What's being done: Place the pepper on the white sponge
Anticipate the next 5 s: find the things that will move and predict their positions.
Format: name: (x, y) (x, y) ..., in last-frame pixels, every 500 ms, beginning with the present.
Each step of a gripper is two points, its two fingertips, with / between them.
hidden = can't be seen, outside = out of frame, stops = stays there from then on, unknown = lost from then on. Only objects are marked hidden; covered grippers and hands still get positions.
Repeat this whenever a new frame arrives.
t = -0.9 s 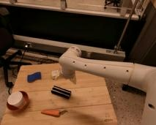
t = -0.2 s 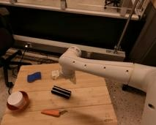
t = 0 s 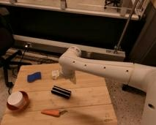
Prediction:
orange toy carrot: (53, 113) (53, 113) (53, 113) (53, 113) (53, 113) (53, 113) (53, 113) (55, 113) (55, 106) (51, 91) (41, 82)
robot's right gripper: (73, 83)/(55, 80) (73, 83)/(55, 80) (73, 83)/(55, 80) (72, 83)/(55, 80) (63, 96)/(44, 101) (57, 104)/(41, 116) (57, 106)/(47, 116) (52, 109)/(50, 111) (52, 106)/(51, 106) (49, 87)/(48, 88) (37, 75)/(36, 75)

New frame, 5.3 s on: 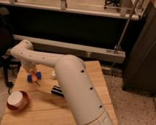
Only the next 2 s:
robot's right gripper: (32, 74)/(31, 74) (31, 74)/(30, 74) (32, 75)/(31, 75) (34, 75)/(30, 77) (38, 73)/(25, 77)

